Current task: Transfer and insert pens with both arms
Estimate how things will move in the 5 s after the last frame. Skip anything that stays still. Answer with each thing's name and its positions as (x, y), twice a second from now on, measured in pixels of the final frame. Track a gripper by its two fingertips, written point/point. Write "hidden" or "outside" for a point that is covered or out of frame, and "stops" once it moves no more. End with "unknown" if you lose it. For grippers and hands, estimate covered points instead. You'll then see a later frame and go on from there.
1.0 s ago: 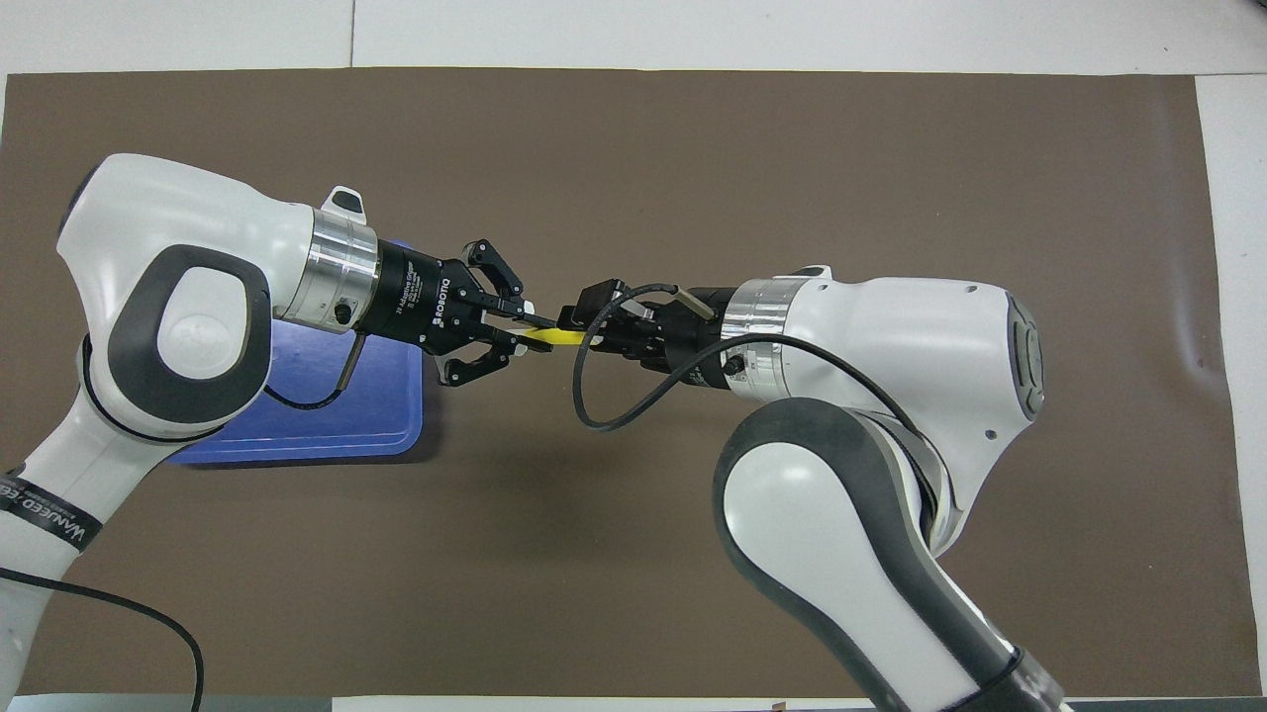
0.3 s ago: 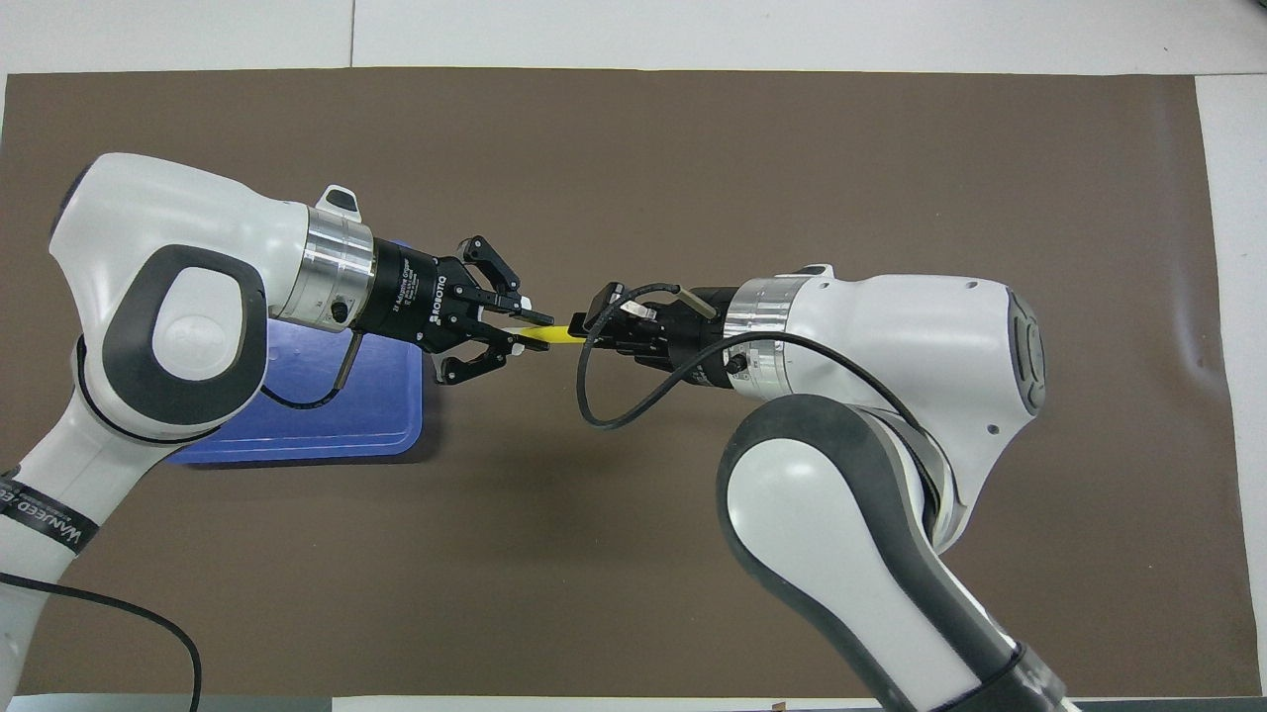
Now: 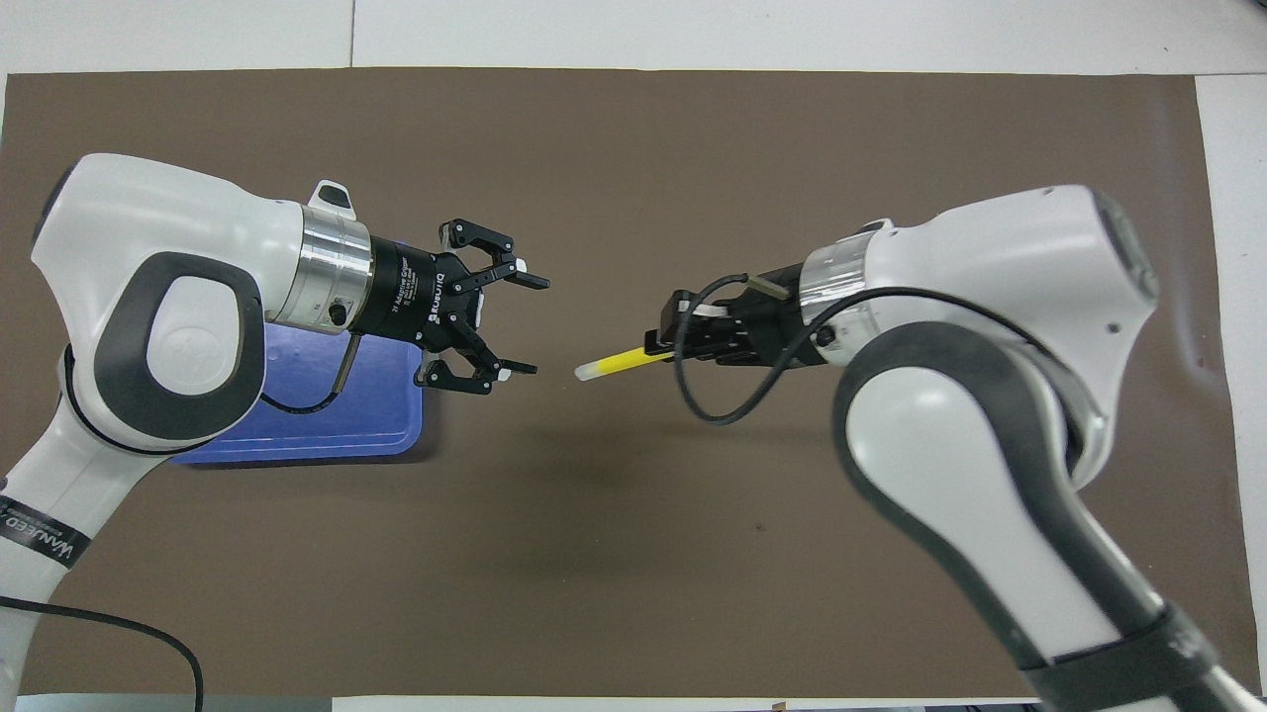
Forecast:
yellow pen: (624, 360) (935, 369) (1006, 362) (1002, 365) (988, 368) (978, 370) stops
robot's left gripper: (541, 287)/(531, 361) (456, 272)/(438, 358) (385, 306)/(334, 373) (289, 303)/(215, 356) (234, 312)/(142, 351) (182, 327)/(67, 351) (110, 399)/outside (126, 390)/(12, 403) (146, 383)/(36, 396) (140, 377)/(28, 390) (137, 376)/(25, 390)
robot's right gripper: (658, 349)/(646, 345) (976, 345)/(964, 351) (1043, 329)/(1033, 340) (1023, 338)/(1014, 350) (1060, 314)/(1021, 363) (1111, 323)/(1024, 367) (1200, 318)/(1096, 337) (1203, 318)/(1098, 337) (1226, 318)/(1116, 338) stops

